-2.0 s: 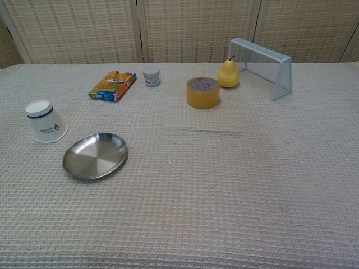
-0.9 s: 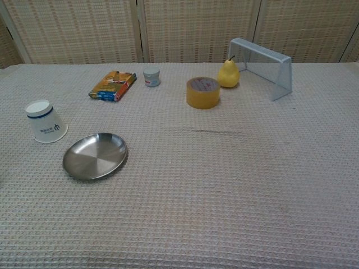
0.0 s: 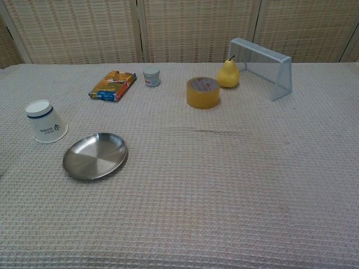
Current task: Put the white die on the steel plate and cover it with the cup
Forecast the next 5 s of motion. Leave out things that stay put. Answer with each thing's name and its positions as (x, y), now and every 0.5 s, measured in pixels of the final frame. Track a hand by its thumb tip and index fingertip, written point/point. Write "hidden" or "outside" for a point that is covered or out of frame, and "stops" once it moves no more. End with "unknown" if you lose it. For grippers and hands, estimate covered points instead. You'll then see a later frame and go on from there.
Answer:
white die: hidden hidden hidden hidden hidden hidden hidden (75, 145) (93, 152) (98, 159) (100, 161)
left robot hand: outside outside outside outside outside outside outside (74, 149)/(81, 140) (71, 143)/(81, 126) (24, 117)/(40, 78) (21, 114)/(41, 72)

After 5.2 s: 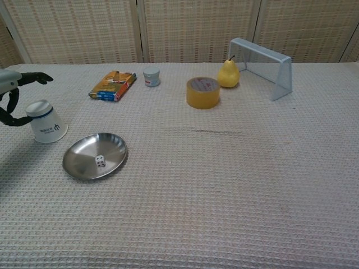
white die: (100, 161) (100, 161) (100, 161) (100, 161) (100, 161) (100, 161) (100, 161) hidden hidden (96, 155) hidden
white paper cup: (47, 122) (47, 122) (46, 122) (46, 122) (47, 123) (49, 121) (63, 131) (83, 145) (87, 143) (83, 139) (83, 143)
left robot hand: (31, 119)/(52, 80) (34, 122)/(54, 91) (35, 123)/(52, 99) (34, 123)/(50, 102) (37, 123)/(52, 103) (39, 121)/(52, 101) (50, 131)/(67, 109) (69, 145)/(87, 121) (75, 144)/(92, 121) (71, 141)/(88, 119) (71, 144)/(88, 122)

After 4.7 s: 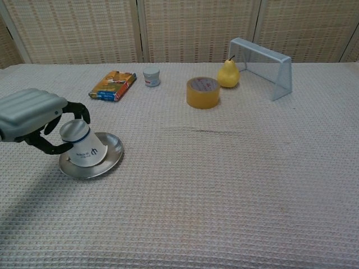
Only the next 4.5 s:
white paper cup: (83, 143) (82, 142) (77, 140) (81, 148) (81, 147) (74, 140) (71, 138) (25, 139) (11, 149) (18, 152)
round steel plate: (91, 155) (91, 155) (84, 152) (84, 157) stops
left robot hand: (72, 145)/(88, 123) (71, 144)/(89, 122) (66, 142)/(84, 120) (70, 148)/(88, 127) (71, 148)/(88, 126) (64, 141)/(81, 120) (61, 139)/(78, 117) (12, 140)/(29, 117) (0, 144)/(20, 112) (0, 132)/(6, 96)

